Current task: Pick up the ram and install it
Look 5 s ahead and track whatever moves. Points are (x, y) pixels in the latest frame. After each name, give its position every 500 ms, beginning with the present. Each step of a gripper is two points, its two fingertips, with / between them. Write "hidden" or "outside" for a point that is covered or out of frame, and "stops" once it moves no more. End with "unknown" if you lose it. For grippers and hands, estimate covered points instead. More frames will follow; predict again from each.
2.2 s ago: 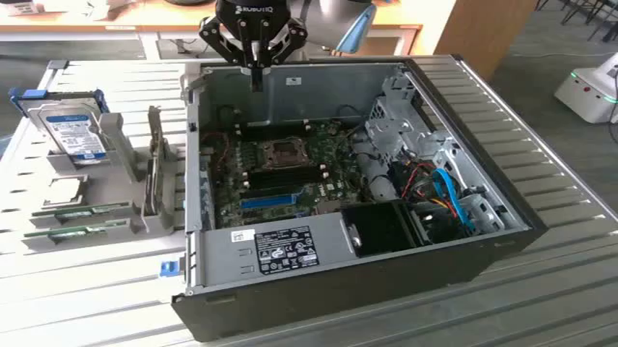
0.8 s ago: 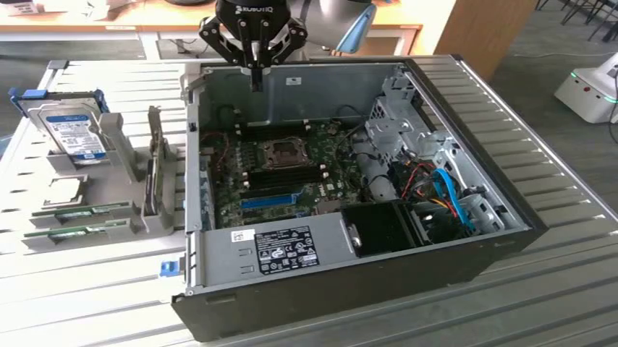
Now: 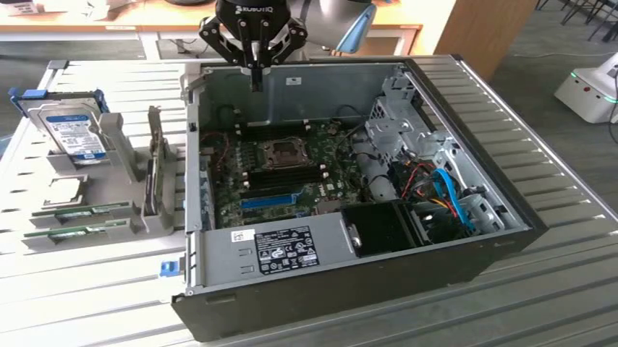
black two-finger gripper: (254, 91)/(260, 91) (254, 91)/(259, 91) (253, 91)/(258, 91) (250, 92)/(256, 92) (248, 92)/(253, 92) (243, 92)/(249, 92) (239, 93)/(244, 93) (235, 93)/(240, 93) (231, 93)/(236, 93) (225, 94)/(231, 94) (219, 94)/(224, 94)

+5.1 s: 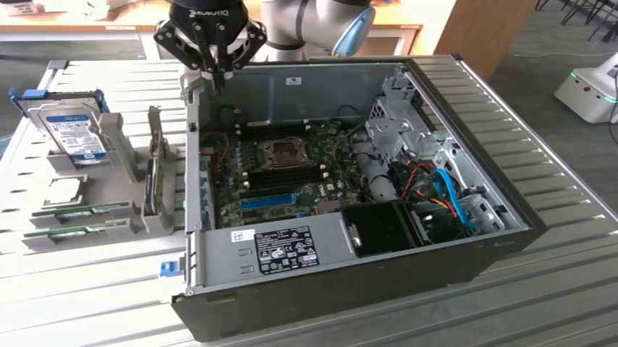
black two-finger gripper: (217, 94)/(223, 94) (211, 95)/(217, 95) (204, 96)/(210, 96) (198, 97)/(203, 97) (190, 98)/(197, 98) (183, 98)/(190, 98) (176, 99)/(183, 99) (168, 100)/(175, 100) (160, 101)/(166, 101) (151, 102)/(158, 102) (143, 103)/(150, 103)

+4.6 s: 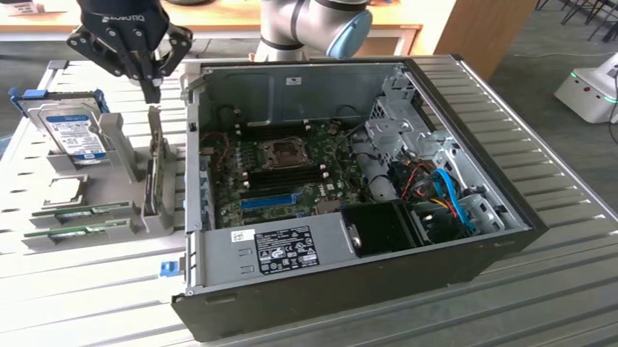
black two-finger gripper: (150, 102)/(156, 102) (141, 103)/(148, 103) (133, 104)/(140, 104) (124, 105)/(131, 105) (114, 107)/(122, 106) (105, 108)/(113, 107) (97, 109)/(105, 108) (88, 110)/(96, 109) (80, 112)/(88, 111) (72, 113)/(79, 112) (63, 114)/(71, 113)

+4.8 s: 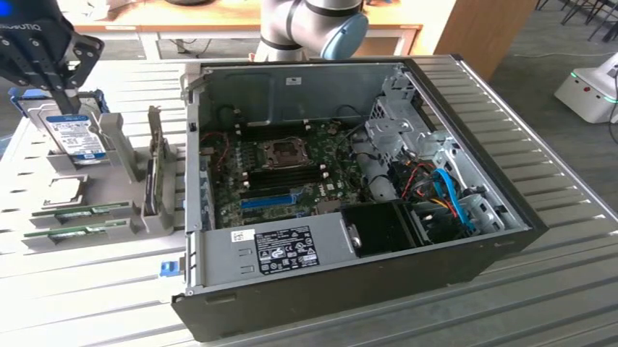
black two-finger gripper: (67, 114)/(74, 113) (59, 115)/(66, 114) (50, 116)/(58, 115) (42, 117)/(50, 116) (35, 118)/(43, 117) (32, 119)/(40, 118) (31, 119)/(39, 118) stops

